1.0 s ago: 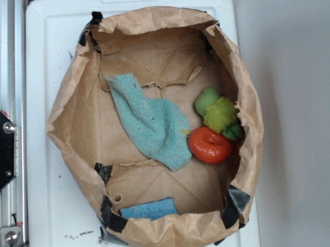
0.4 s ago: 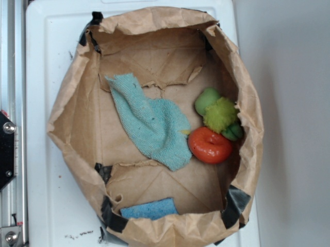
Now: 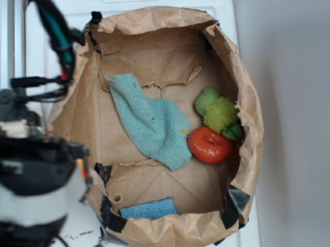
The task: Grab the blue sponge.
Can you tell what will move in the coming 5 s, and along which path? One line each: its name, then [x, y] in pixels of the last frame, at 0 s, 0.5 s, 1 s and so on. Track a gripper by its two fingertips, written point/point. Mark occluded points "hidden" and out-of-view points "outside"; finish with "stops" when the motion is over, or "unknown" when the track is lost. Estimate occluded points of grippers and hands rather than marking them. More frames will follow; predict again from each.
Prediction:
blue sponge: [150, 214] [150, 214] [150, 214] [150, 214] [150, 214] [150, 214] [150, 214] [152, 215] [153, 215] [158, 216] [157, 215]
black robot gripper: [52, 226]/[52, 167] [103, 162]/[101, 100] [135, 163]/[132, 107] [141, 202]/[142, 151] [141, 215]/[143, 168] [144, 217]/[144, 173] [148, 225]/[146, 186] [152, 224]/[146, 189] [155, 223]/[146, 193] [162, 228]/[153, 200] [162, 228]/[154, 203]

